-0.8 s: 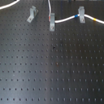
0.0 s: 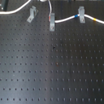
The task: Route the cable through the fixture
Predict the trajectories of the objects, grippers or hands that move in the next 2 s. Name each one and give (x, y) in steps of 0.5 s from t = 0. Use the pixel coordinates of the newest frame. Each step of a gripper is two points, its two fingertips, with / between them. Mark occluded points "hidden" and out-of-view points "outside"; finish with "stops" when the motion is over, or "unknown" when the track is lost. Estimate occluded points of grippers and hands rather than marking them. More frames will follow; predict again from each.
white cable with colored bands: (51, 11) (50, 12) (49, 13) (48, 13) (47, 13)
robot gripper: outside (34, 2)/(36, 1) (32, 3)/(34, 3) (29, 4)/(31, 4) (27, 4)/(29, 3)

